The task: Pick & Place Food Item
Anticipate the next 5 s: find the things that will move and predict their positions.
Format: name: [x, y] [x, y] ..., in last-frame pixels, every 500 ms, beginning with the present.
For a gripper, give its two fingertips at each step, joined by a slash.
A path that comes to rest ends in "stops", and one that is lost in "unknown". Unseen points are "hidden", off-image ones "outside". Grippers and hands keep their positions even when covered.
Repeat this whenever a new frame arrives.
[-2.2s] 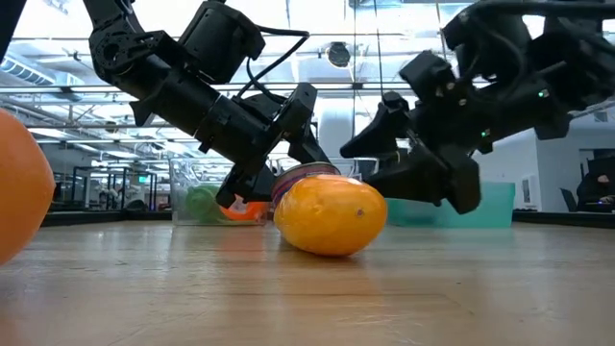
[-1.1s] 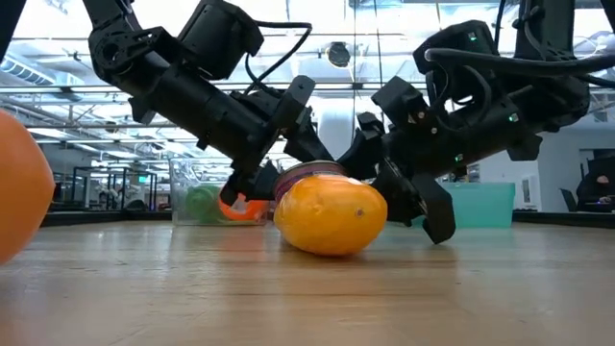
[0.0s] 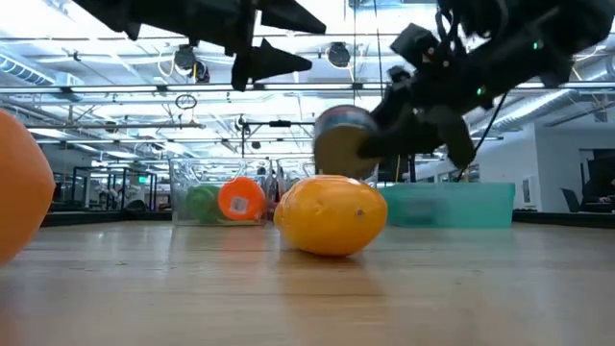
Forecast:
small food can: [346, 143] [417, 145] [419, 172] [417, 178] [418, 185] [420, 192] stops
robot's left gripper: [313, 64]/[325, 28] [302, 79]/[316, 51] [301, 83]/[315, 55] [300, 86]/[314, 59] [300, 87]/[314, 60] [300, 87]/[314, 61] [297, 97]/[309, 71] [230, 99]/[221, 31] outside outside outside
robot's right gripper: [349, 148]/[346, 135] [420, 144]/[419, 130] [429, 182]/[427, 169] [425, 186]/[422, 166] [427, 186]/[426, 163] [432, 187]/[432, 165] [417, 132]/[417, 135] [413, 92]/[401, 108] stops

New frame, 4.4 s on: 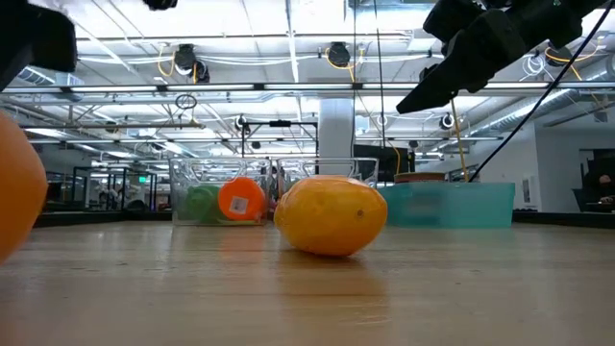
round orange: [3, 186] [10, 188] [17, 190] hidden hidden hidden hidden [8, 198] [41, 200] [96, 202] [174, 204]
robot's left gripper: outside outside [16, 179]/outside [156, 185]/[150, 186] [143, 81]/[143, 66] outside outside outside outside [22, 179]/[49, 163] [87, 177]/[128, 154]

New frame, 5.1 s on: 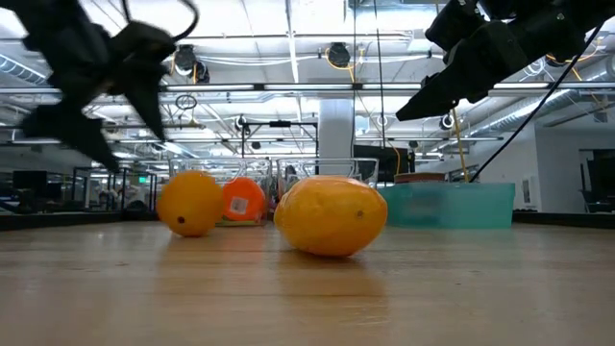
round orange: [190, 204] [235, 202] [271, 201] [274, 201] [276, 202] [309, 135] [336, 112] [344, 148] [348, 165] [353, 182] [353, 182]
yellow mango: [331, 215] [340, 216] [347, 216] stops
robot's left gripper: [111, 173]/[153, 145] [197, 199]/[233, 168] [236, 153]/[263, 117] [236, 153]/[263, 118] [238, 151]/[265, 118] [246, 143]/[272, 107] [257, 130]/[282, 89] [261, 124]/[285, 81] [264, 121]/[287, 76] [264, 121]/[287, 76] [269, 113]/[291, 67]
robot's right gripper: [408, 97]/[397, 111] [406, 99]/[396, 115] [353, 86]/[336, 102] [276, 153]/[266, 155] [272, 187]/[261, 186] [296, 108]/[289, 113] [337, 85]/[343, 87] [334, 145]/[342, 145] [334, 94]/[340, 102] [371, 11]/[339, 47] [407, 36]/[360, 80]

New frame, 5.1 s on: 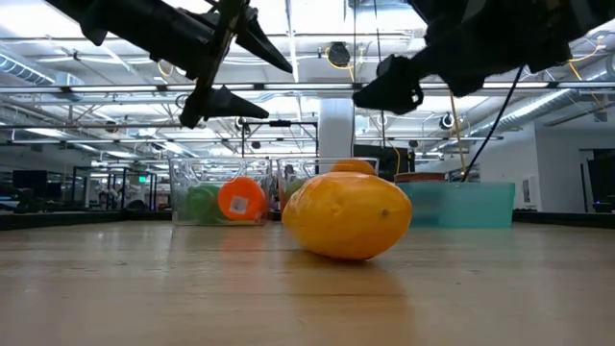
yellow mango: [347, 216] [345, 217] [322, 212] [324, 212] [326, 211] [329, 210] [332, 169] [336, 128] [336, 139] [334, 175] [334, 175]
robot's left gripper: [270, 112]/[292, 67] [271, 111]/[292, 69] [271, 109]/[291, 65] [271, 108]/[290, 67] [271, 109]/[290, 70] [270, 115]/[291, 78] [270, 116]/[290, 81] [270, 121]/[290, 91] [269, 122]/[289, 93] [269, 123]/[289, 94] [214, 64]/[210, 26]
robot's right gripper: [404, 38]/[353, 81] [343, 143]/[290, 160] [298, 180]/[299, 166] [312, 157]/[299, 148] [328, 190]/[301, 172] [316, 228]/[291, 203] [318, 201]/[308, 192] [322, 103]/[329, 104] [325, 145]/[338, 145] [324, 140]/[341, 139] [395, 89]/[400, 91]

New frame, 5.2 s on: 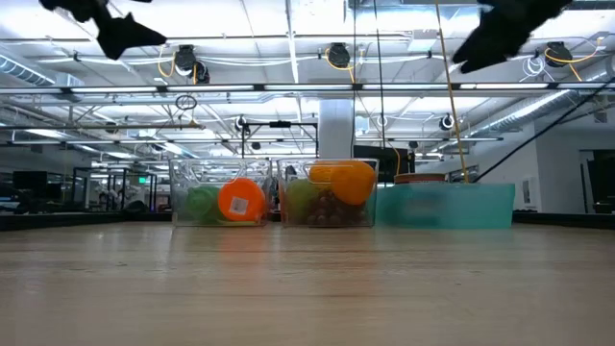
robot's left gripper: [174, 46]/[161, 6] [166, 66]/[143, 35] [159, 85]/[132, 57] [158, 92]/[132, 67] stops
robot's right gripper: [445, 65]/[451, 73] [523, 38]/[528, 59] [522, 36]/[525, 58] [486, 38]/[483, 64] [469, 80]/[467, 103] [493, 54]/[467, 88] [500, 75]/[474, 100] [500, 88]/[477, 107] [500, 79]/[477, 92] [499, 56]/[477, 75] [499, 55]/[477, 74]

